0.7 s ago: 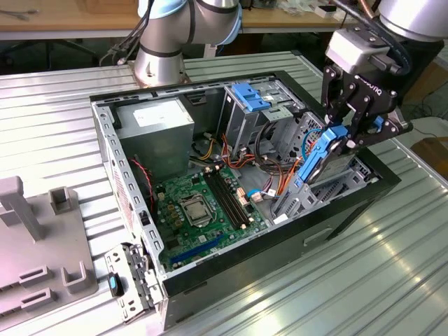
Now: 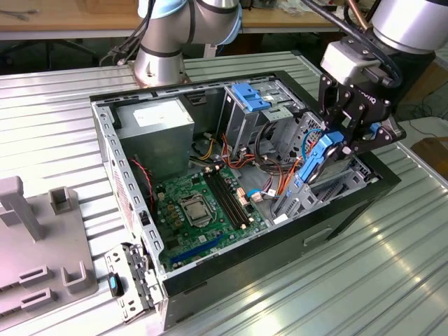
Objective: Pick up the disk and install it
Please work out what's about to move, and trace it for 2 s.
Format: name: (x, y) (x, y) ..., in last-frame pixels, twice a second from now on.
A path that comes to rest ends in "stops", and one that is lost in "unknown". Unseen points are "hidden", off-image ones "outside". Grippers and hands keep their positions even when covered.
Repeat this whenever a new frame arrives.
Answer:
hard disk in blue caddy: (333, 160) (331, 163) (322, 175) (313, 186) (313, 186)

